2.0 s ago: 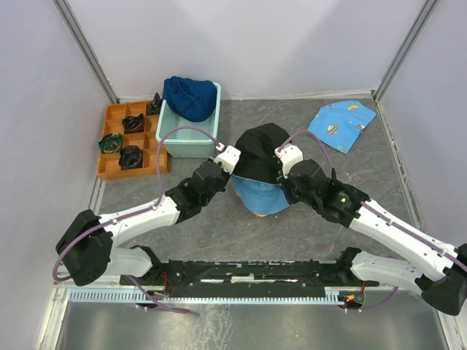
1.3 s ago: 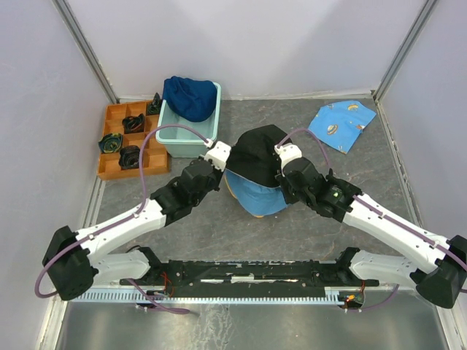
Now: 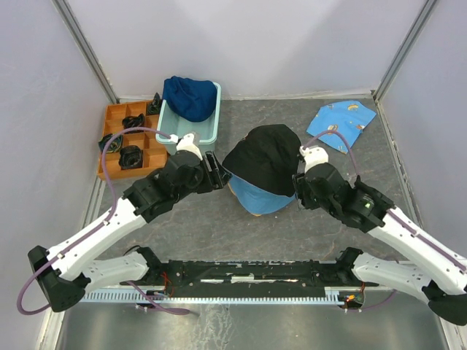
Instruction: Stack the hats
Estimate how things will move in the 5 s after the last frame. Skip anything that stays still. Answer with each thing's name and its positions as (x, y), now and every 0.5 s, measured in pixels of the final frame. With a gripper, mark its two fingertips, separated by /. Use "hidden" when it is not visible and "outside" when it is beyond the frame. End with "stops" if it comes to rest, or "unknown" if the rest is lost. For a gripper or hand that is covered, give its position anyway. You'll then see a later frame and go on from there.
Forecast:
black bucket hat: (266, 158) (267, 158) (267, 158) (267, 158) (267, 158) (268, 159) (264, 169) (265, 174) (267, 176) stops
robot's left gripper: (215, 178)/(230, 174) (226, 195)/(235, 184) (241, 186)/(250, 175) (241, 186)/(250, 174) (247, 184)/(255, 173) (252, 176)/(254, 173) (239, 185)/(239, 185) (224, 193)/(224, 193) (237, 188)/(237, 188) (232, 182)/(234, 180) (236, 181)/(238, 179)
robot's right gripper: (296, 195)/(309, 190) (303, 183)/(315, 180) (303, 174)/(315, 171) (304, 173)/(317, 171) (305, 174)/(318, 171) (308, 174)/(320, 171) (308, 174)/(320, 172) (315, 171)/(328, 172) (305, 172)/(314, 175) (309, 168)/(317, 174) (311, 170)/(312, 179)

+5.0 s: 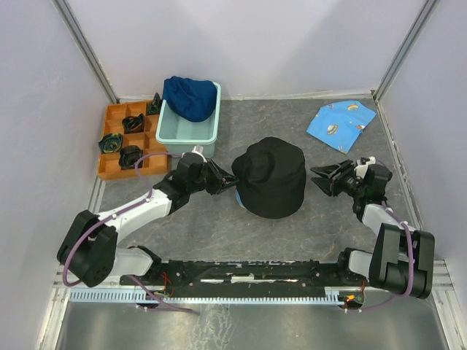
robot's left gripper: (236, 181)/(238, 179) (235, 179)/(240, 174) (230, 180)/(235, 174) (231, 174)/(234, 167) (227, 174)/(230, 168) (229, 178)/(233, 171) (235, 176)/(237, 169) (238, 178)/(239, 174) (239, 176)/(239, 176) stops
robot's right gripper: (312, 169)/(312, 178) (312, 164)/(312, 171) (312, 165)/(311, 172) (311, 165)/(311, 172) (311, 165)/(311, 172) (311, 165)/(311, 172) (311, 166)/(311, 173) (311, 166)/(311, 173) (311, 166)/(311, 173) (310, 173)/(310, 180) (303, 174)/(303, 181)

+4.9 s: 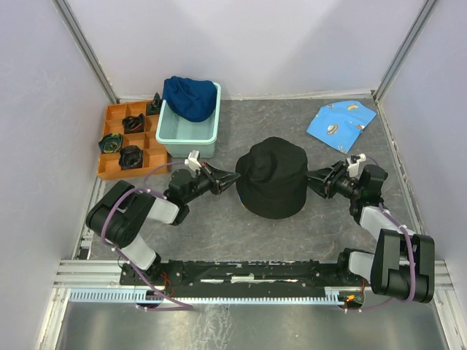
dark blue bucket hat: (190, 98) (190, 98) (190, 98) (190, 98) (190, 98) (190, 98) (190, 98) (191, 98) (191, 98) (192, 98) (188, 70)
robot's left gripper: (240, 175)/(240, 175) (241, 175)/(241, 175) (239, 182)/(239, 182) (240, 184)/(240, 184) (234, 192)/(238, 183) (207, 159)/(213, 148) (182, 100)/(190, 86) (178, 104)/(186, 89) (183, 93)/(187, 85) (188, 90)/(188, 90) (179, 42)/(179, 42)
robot's right gripper: (304, 174)/(304, 181) (302, 181)/(302, 181) (302, 189)/(302, 189) (302, 188)/(302, 188) (305, 188)/(308, 194) (314, 186)/(320, 194) (316, 178)/(323, 188) (322, 162)/(331, 173) (324, 161)/(334, 171) (326, 154)/(335, 165) (316, 119)/(327, 125)

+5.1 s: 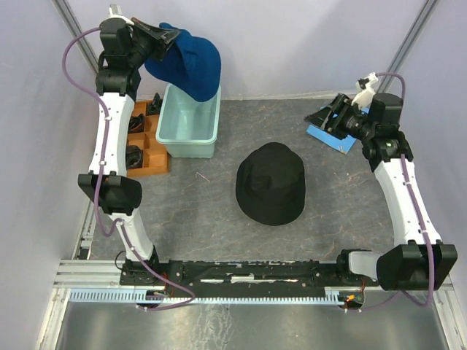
dark blue bucket hat: (187, 62) (234, 89) (258, 134) (253, 163) (263, 169) (269, 172) (272, 175) stops
robot's left gripper: (179, 33)/(179, 33) (212, 41)/(212, 41) (258, 113)/(258, 113) (266, 131)/(266, 131) (271, 137)/(271, 137) (282, 141)/(282, 141) (288, 146)/(288, 146) (292, 152)/(292, 152) (294, 153)/(294, 153) (293, 155)/(293, 155) (282, 156)/(292, 152)
robot's right gripper: (307, 118)/(317, 123) (328, 129)/(338, 137) (327, 137)/(338, 145) (326, 142)/(337, 150) (326, 142)/(336, 150) (318, 148)/(324, 159) (317, 150)/(317, 160) (313, 162)/(312, 172) (313, 168)/(310, 176) (308, 174)/(306, 179) (305, 178)/(305, 178)

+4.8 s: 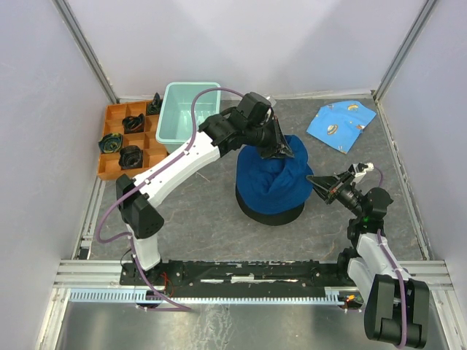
dark blue bucket hat: (274, 175) (273, 174) (273, 174) (273, 174) (273, 174) (273, 173) (272, 176) (272, 181) stops
robot's left gripper: (292, 156)/(293, 156) (238, 142)/(252, 132) (218, 168)/(226, 160) (230, 165)/(236, 158) (235, 161)/(239, 154) (242, 162)/(244, 158) (242, 165)/(242, 165) (239, 176)/(239, 176) (242, 178)/(242, 178) (235, 189)/(238, 186) (225, 188)/(230, 183)
robot's right gripper: (305, 177)/(305, 177) (305, 177)/(305, 177) (305, 175)/(305, 175) (305, 174)/(305, 174) (305, 173)/(305, 173) (305, 173)/(305, 173) (304, 176)/(304, 176) (302, 185)/(302, 185) (302, 188)/(302, 188) (302, 190)/(304, 193) (303, 195)/(308, 201)

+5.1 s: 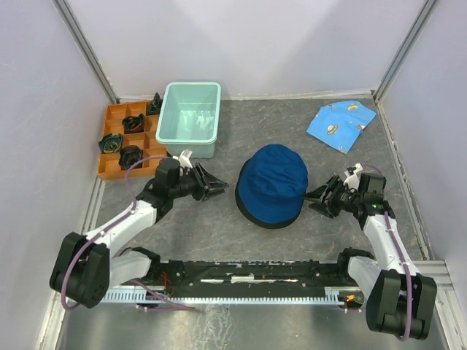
black bucket hat: (270, 188) (270, 188) (270, 188) (271, 188) (273, 186) (279, 180) (278, 176) (276, 176) stops
dark blue bucket hat: (273, 183) (273, 183) (273, 183) (273, 183) (274, 182) (277, 175) stops
robot's left gripper: (224, 189)/(227, 185) (235, 198)/(239, 194) (236, 191)/(239, 186) (241, 190)/(244, 186) (241, 186)/(241, 186) (248, 172)/(248, 172) (247, 159)/(247, 159) stops
robot's right gripper: (303, 196)/(309, 204) (305, 203)/(311, 211) (305, 202)/(313, 211) (306, 201)/(313, 210) (307, 200)/(314, 209) (312, 194)/(320, 203) (324, 170)/(332, 180) (322, 141)/(323, 151) (312, 152)/(313, 161) (307, 158)/(307, 164) (306, 166)/(306, 166)

